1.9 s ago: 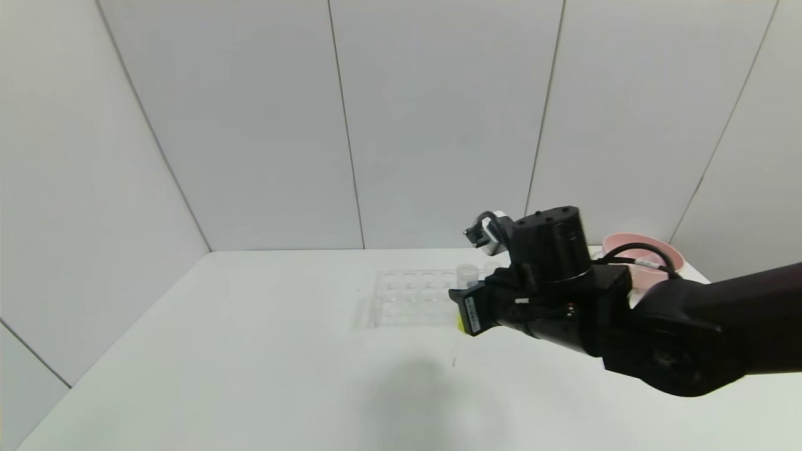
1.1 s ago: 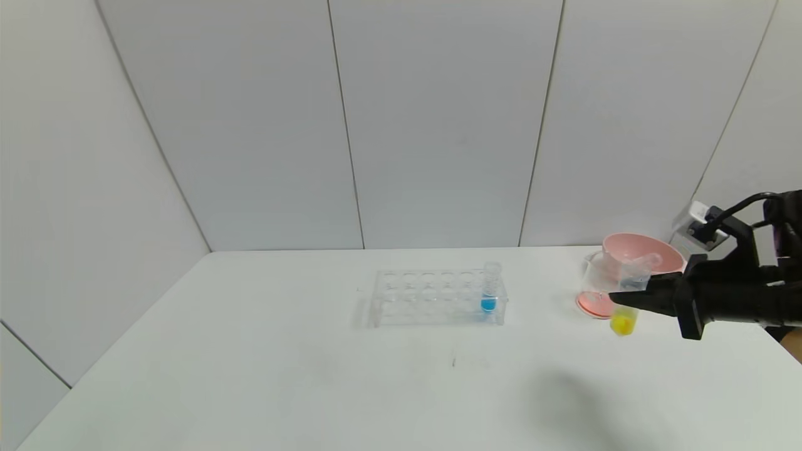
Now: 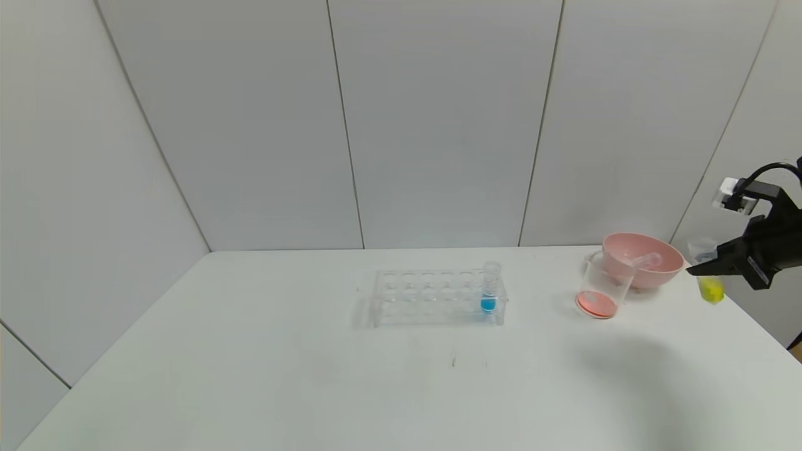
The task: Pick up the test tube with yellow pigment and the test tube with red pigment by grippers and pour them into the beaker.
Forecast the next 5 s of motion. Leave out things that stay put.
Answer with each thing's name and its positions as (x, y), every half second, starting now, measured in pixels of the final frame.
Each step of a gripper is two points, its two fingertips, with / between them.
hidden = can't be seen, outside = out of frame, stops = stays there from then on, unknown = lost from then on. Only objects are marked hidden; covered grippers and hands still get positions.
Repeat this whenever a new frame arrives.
test tube with yellow pigment: (706, 269) (694, 254) (674, 247) (658, 245) (655, 248) (655, 249) (656, 249) (656, 249) (659, 250) (663, 250) (667, 246)
robot's right gripper: (690, 270)/(696, 261) (681, 256)/(685, 246) (661, 249)/(665, 238) (639, 248)/(643, 236) (643, 254)/(645, 242) (646, 256)/(647, 244) (643, 257)/(644, 244) (644, 259)/(645, 246) (653, 257)/(653, 243) (650, 254)/(650, 241) (659, 252)/(657, 239)

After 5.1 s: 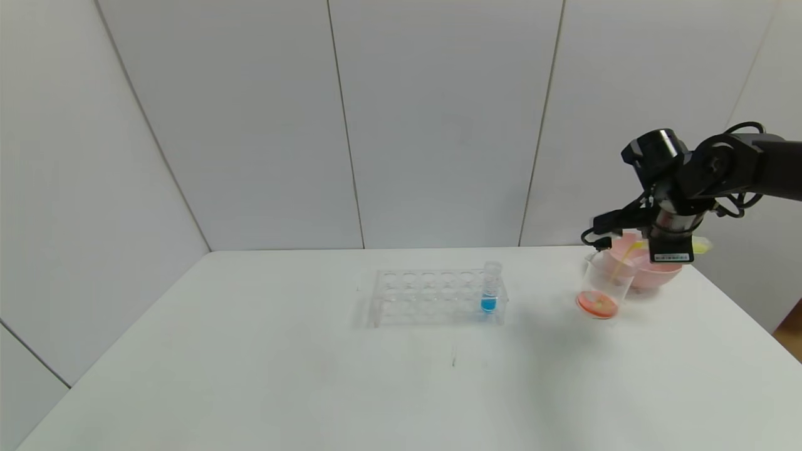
test tube with yellow pigment: (668, 246) (671, 239) (676, 223) (677, 216) (674, 214) (672, 213) (662, 237) (653, 217) (673, 206) (692, 198) (675, 218)
robot's right gripper: (659, 251)/(657, 238) (661, 245)/(659, 231) (668, 232)/(664, 218) (667, 225)/(662, 211) (663, 223)/(658, 210) (664, 222)/(660, 208) (646, 243)/(649, 229) (638, 215)/(648, 207) (672, 184)/(687, 183) (673, 188)/(688, 188) (654, 215)/(668, 215)

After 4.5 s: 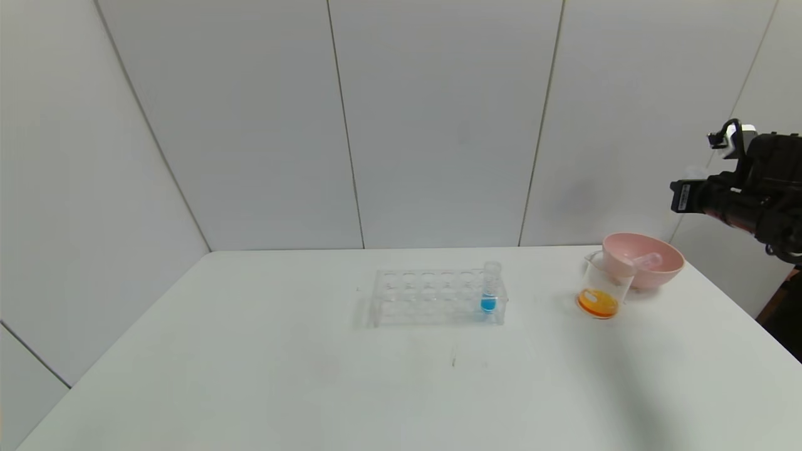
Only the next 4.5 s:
test tube with yellow pigment: (693, 197) (676, 217) (660, 236) (648, 249) (640, 256) (634, 262) stops
robot's right gripper: (674, 185)/(690, 185) (655, 214)/(669, 214) (649, 221)/(663, 221) (637, 221)/(672, 222) (632, 213)/(678, 214) (606, 219)/(658, 219) (670, 229)/(739, 230) outside outside (765, 381)/outside

